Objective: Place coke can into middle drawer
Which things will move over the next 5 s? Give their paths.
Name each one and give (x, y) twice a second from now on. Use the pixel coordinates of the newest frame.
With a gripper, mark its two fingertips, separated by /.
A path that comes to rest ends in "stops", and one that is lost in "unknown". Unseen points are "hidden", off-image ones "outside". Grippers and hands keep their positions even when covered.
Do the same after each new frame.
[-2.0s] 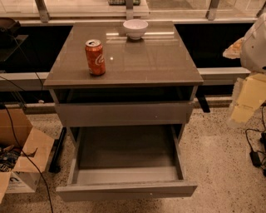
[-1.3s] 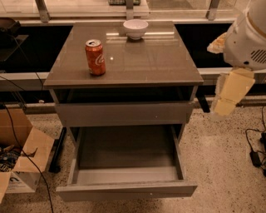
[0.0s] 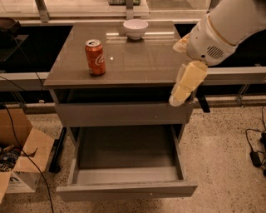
red coke can: (96, 58) (96, 58) (96, 58) (96, 58) (96, 58) (96, 58) (96, 58) (95, 58) (98, 57) (114, 65) (126, 87)
robot gripper: (174, 103)/(174, 47) (158, 94)/(164, 45) (142, 86)/(154, 42) (126, 80)/(138, 41) (111, 77)/(121, 40) (101, 73)/(110, 42) (92, 70)/(99, 43) (89, 64)/(96, 45) (93, 62)/(99, 44) (109, 72)/(115, 49) (121, 95)/(127, 70)

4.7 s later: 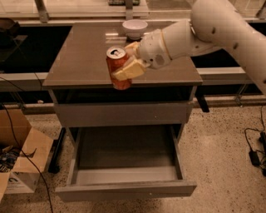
red coke can: (119, 68) (129, 96) (133, 116) (133, 128) (130, 130) (133, 139) (137, 147) (133, 148) (131, 150) (131, 153) (131, 156)
robot gripper: (114, 76)/(121, 51) (124, 104)/(131, 79) (127, 124)/(134, 100) (127, 135)/(134, 113) (125, 139)/(130, 116) (128, 147)/(134, 126) (131, 155)/(138, 136) (128, 155)/(133, 137) (126, 157)/(132, 140) (126, 159)/(132, 143) (125, 163)/(132, 146)

